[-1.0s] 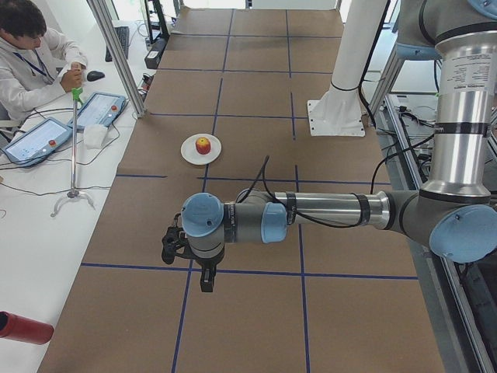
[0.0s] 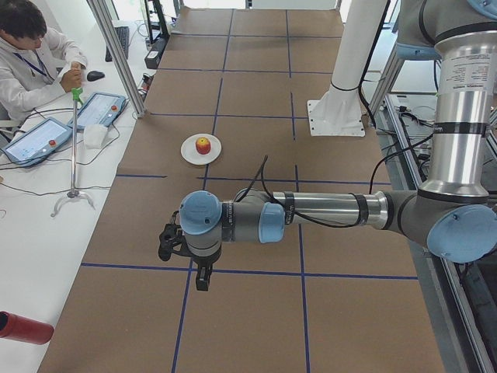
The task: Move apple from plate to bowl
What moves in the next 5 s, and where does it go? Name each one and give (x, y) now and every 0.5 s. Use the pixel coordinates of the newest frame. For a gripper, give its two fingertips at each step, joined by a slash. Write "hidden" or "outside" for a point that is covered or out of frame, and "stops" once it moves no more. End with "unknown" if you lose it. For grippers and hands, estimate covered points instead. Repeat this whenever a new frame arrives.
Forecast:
red-yellow apple: (203, 145) (203, 145) (203, 145) (203, 145) (203, 145) (202, 144) (201, 141) (201, 139) (219, 162) (242, 196) (249, 213)
black robot gripper: (202, 290)/(206, 275) (206, 226)/(207, 214) (209, 168)/(208, 158) (208, 153)/(205, 145) (202, 148)/(202, 140) (202, 148)/(202, 140) (202, 146)/(201, 139) (202, 145)/(201, 137) (221, 170)/(219, 161) (243, 207)/(242, 197) (251, 225)/(250, 215)

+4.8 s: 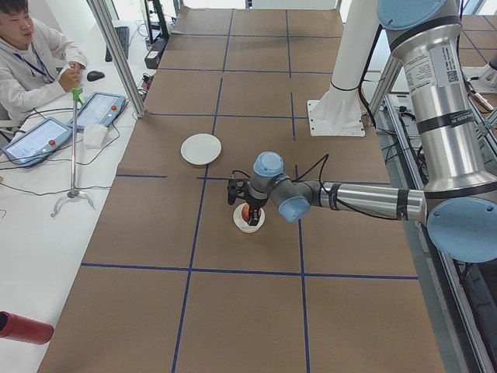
black robot gripper: (253, 225)/(252, 215) (249, 225)/(249, 215) (246, 227)/(247, 217) (244, 230)/(246, 219) (242, 234)/(246, 221) (223, 248)/(227, 235) (195, 267)/(200, 254) (199, 270)/(203, 257) (202, 275)/(206, 262) (201, 277)/(205, 263) (196, 275)/(201, 262)

